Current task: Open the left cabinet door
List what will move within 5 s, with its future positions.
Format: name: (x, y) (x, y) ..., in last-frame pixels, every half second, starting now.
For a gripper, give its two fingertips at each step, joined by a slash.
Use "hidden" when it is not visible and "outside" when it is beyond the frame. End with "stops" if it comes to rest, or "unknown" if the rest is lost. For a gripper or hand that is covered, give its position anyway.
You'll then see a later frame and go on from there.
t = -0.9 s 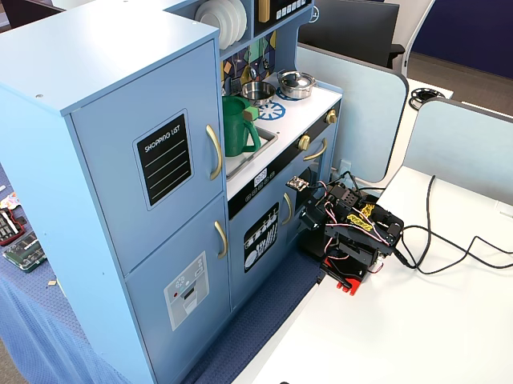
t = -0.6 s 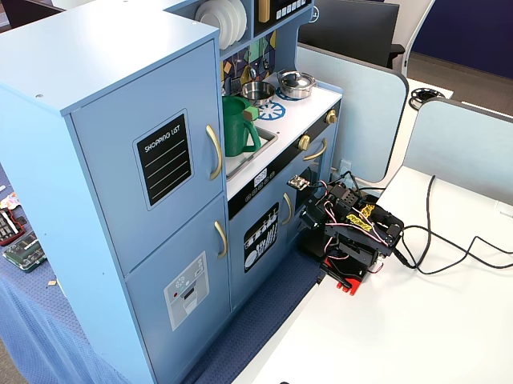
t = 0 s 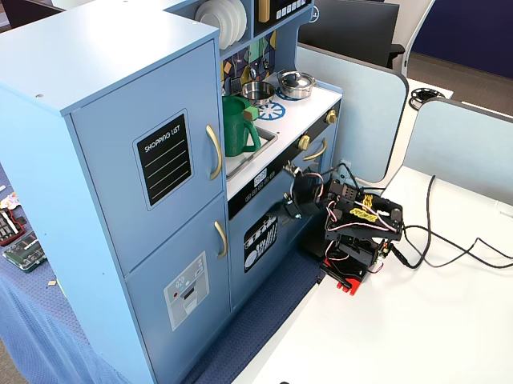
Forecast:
light blue cabinet door with shopping list panel: (159, 154) (159, 154) (159, 154) (167, 159) (176, 165) (177, 166) (177, 166) (181, 173) (186, 180) (189, 185) (189, 185)
black robot gripper: (266, 214)/(271, 220) (241, 167)/(240, 182) (228, 158)/(227, 175) (227, 171)/(230, 189) (232, 183)/(238, 202) (266, 171)/(271, 187) (253, 162)/(254, 176) (247, 170)/(249, 183) (246, 182)/(249, 195) (249, 190)/(252, 200) (278, 211)/(282, 217)

